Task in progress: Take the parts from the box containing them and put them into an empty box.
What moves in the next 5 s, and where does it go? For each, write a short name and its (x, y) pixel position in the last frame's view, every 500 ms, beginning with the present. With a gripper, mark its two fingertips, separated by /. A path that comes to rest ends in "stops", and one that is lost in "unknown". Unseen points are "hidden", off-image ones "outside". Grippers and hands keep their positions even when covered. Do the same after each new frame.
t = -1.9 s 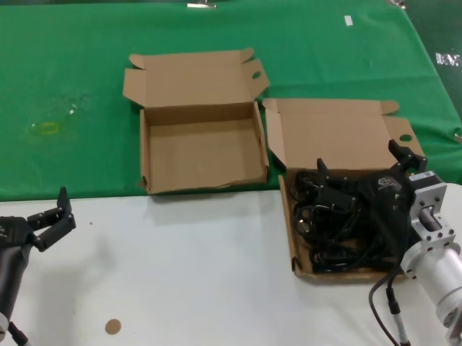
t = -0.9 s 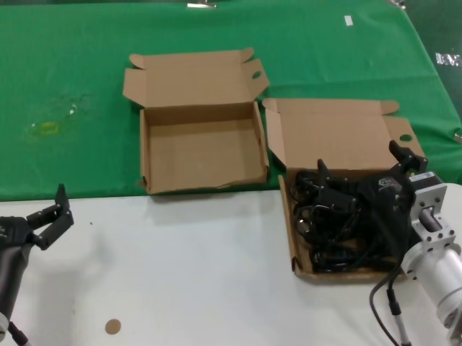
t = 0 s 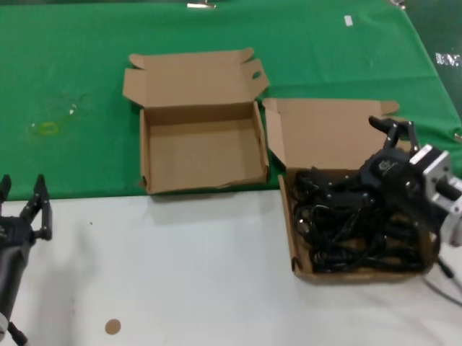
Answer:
bundled black power cord: (342, 216) (342, 216) (342, 216) (342, 216) (341, 214) (340, 213) (341, 203) (330, 170) (268, 138) (212, 128) (191, 126)
robot's left gripper: (9, 182)/(45, 180) (22, 180)/(33, 179) stops
robot's right gripper: (318, 170)/(373, 121) (351, 201)/(368, 129) (379, 238)/(364, 166) (369, 231)/(351, 165) (367, 228)/(351, 174) (360, 219)/(351, 190) (359, 208)/(355, 194) (352, 178)/(348, 166) (288, 142)/(285, 129) (227, 131)/(223, 119) (203, 129)/(200, 117)

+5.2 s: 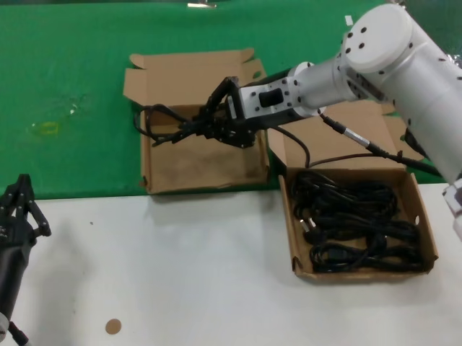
bundled black power cord: (186, 126) (189, 125) (195, 151) stops
robot's left gripper: (25, 179)/(31, 179) (25, 179)/(31, 179) (25, 179)/(31, 179) (25, 179)/(31, 179) (25, 179)/(31, 179) (20, 180)/(35, 179) (8, 183)/(46, 180) outside/(59, 185) outside/(64, 187) stops
robot's right gripper: (202, 131)/(199, 119) (206, 130)/(202, 118) (210, 134)/(205, 114) (212, 134)/(202, 92) (215, 135)/(203, 74) (203, 145)/(203, 76) (200, 150)/(221, 83) (219, 151)/(261, 95) (259, 154)/(316, 114) (313, 162)/(380, 141) (323, 163)/(391, 145)

